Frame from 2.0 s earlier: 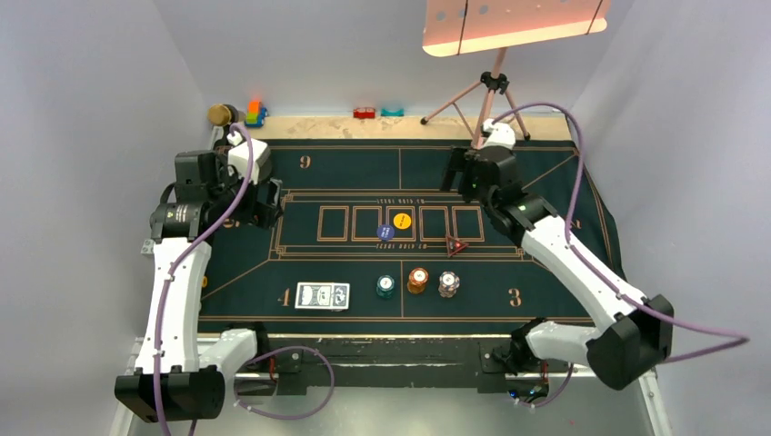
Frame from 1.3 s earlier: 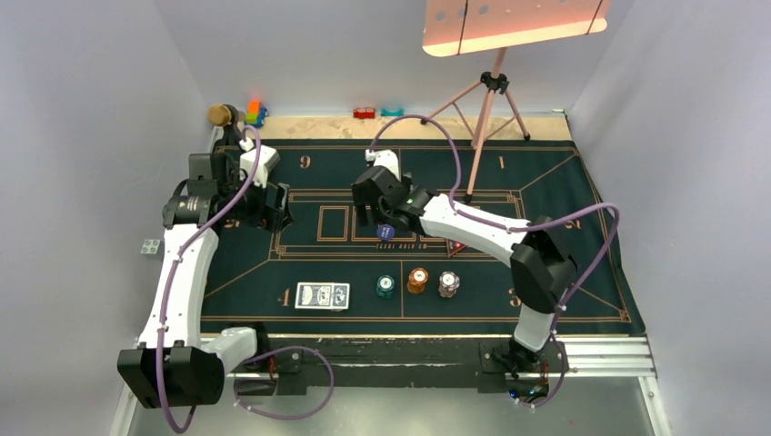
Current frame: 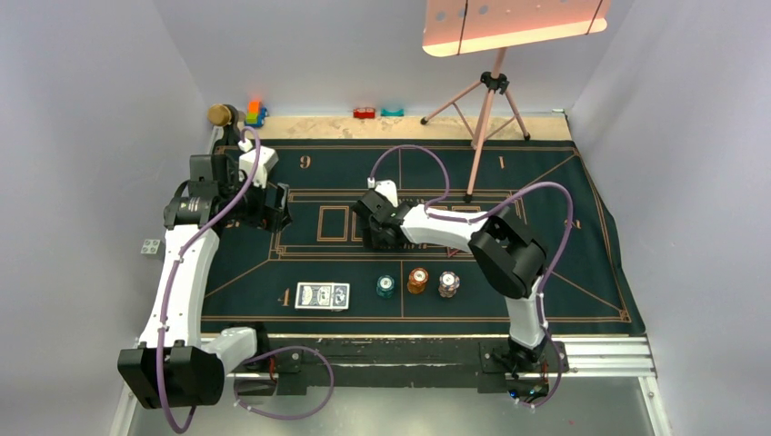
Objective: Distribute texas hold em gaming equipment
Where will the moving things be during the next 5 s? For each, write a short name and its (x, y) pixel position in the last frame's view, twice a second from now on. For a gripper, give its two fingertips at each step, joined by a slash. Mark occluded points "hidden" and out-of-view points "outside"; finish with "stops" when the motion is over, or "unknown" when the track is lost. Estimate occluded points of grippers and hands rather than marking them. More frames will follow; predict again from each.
blue small blind button: hidden hidden hidden hidden hidden (324, 236) hidden hidden hidden (295, 248) (295, 248)
left gripper: (290, 220)/(275, 231) (289, 220)/(274, 231) (282, 220)/(267, 230) (271, 220)/(257, 230) (268, 219)/(254, 228) (266, 218)/(253, 226) (266, 216)/(253, 224) (267, 215)/(254, 223) (268, 215)/(255, 224) (270, 217)/(257, 226) (275, 219)/(261, 228)
right gripper: (372, 247)/(398, 247) (372, 241)/(391, 241) (360, 241)/(377, 240) (327, 259)/(344, 255) (321, 255)/(337, 250) (319, 246)/(336, 240) (316, 248)/(333, 243) (305, 255)/(321, 249) (310, 254)/(330, 250) (350, 243)/(373, 243) (392, 240)/(415, 240)

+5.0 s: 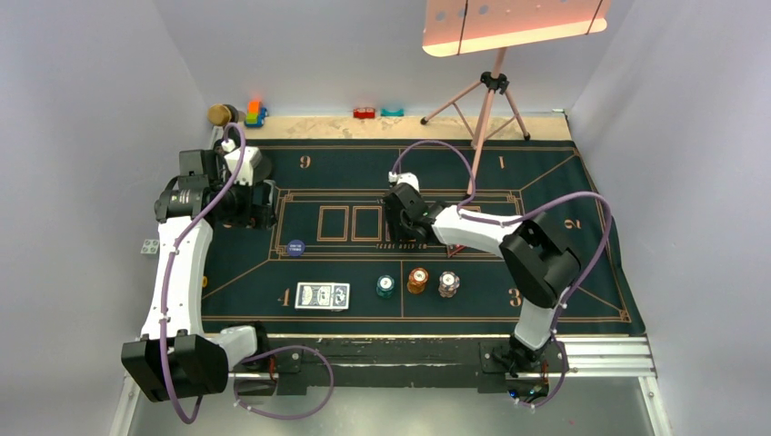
right gripper: (393, 240)/(416, 240) (395, 234)/(413, 234) (390, 217)/(408, 217) (379, 199)/(397, 197) (394, 207)/(416, 207) (423, 234)/(446, 235) (440, 239)/(462, 242) (459, 243)/(480, 250) (438, 253)/(460, 257) (385, 269)/(407, 263) (379, 281)/(401, 273)

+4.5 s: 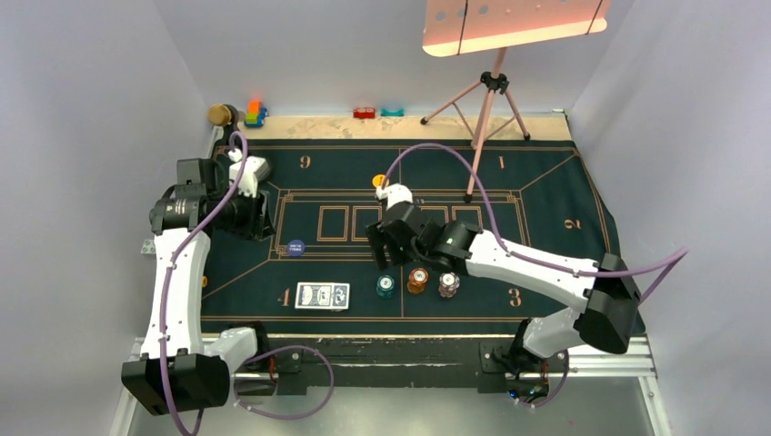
green poker chips: (385, 284) hidden hidden hidden hidden hidden hidden hidden (318, 240) stops
right gripper: (381, 270)/(404, 264) (379, 281)/(401, 273) (377, 293)/(399, 283) (377, 298)/(397, 288) (375, 293)/(392, 285) (352, 274)/(368, 266) (328, 255)/(345, 248) (317, 250)/(335, 244) (310, 249)/(330, 243) (347, 277)/(369, 269) (364, 292)/(386, 283)

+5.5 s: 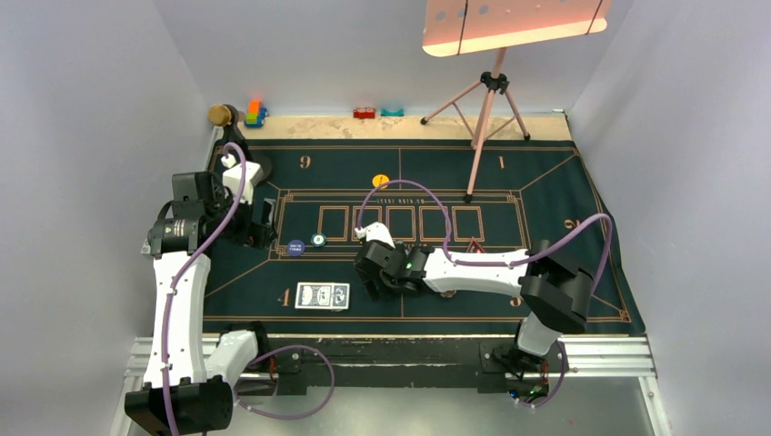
right gripper: (373, 297)/(398, 289) (376, 298)/(396, 290) (378, 299)/(395, 290) (379, 299)/(396, 290) (379, 291)/(396, 283) (374, 244)/(391, 240) (382, 198)/(399, 195) (391, 195)/(408, 192) (384, 199)/(405, 197) (367, 223)/(392, 218) (357, 282)/(382, 273)

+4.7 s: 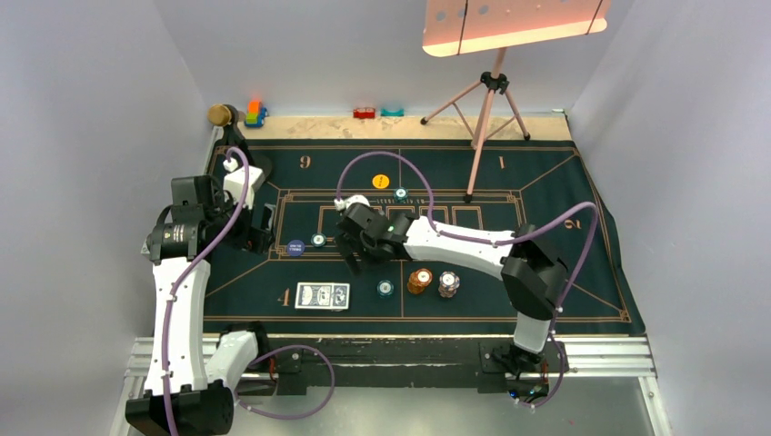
green poker chips: (385, 288) (385, 288) hidden hidden hidden hidden hidden hidden (482, 276) stops
right gripper: (354, 272)/(377, 263) (360, 291)/(387, 282) (366, 303)/(391, 294) (371, 303)/(392, 294) (381, 296)/(398, 289) (419, 260)/(436, 259) (453, 245)/(470, 250) (469, 270)/(486, 277) (469, 272)/(495, 286) (463, 243)/(487, 257) (429, 256)/(453, 256)

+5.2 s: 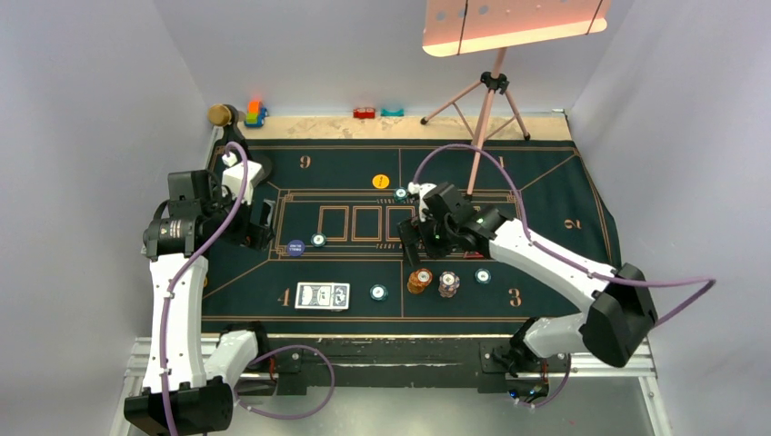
right gripper: (411, 264)/(435, 257) (401, 282)/(428, 268) (402, 285)/(429, 272) (403, 286)/(429, 274) (404, 287)/(429, 275) (405, 287)/(429, 276) (407, 284)/(426, 275) stops

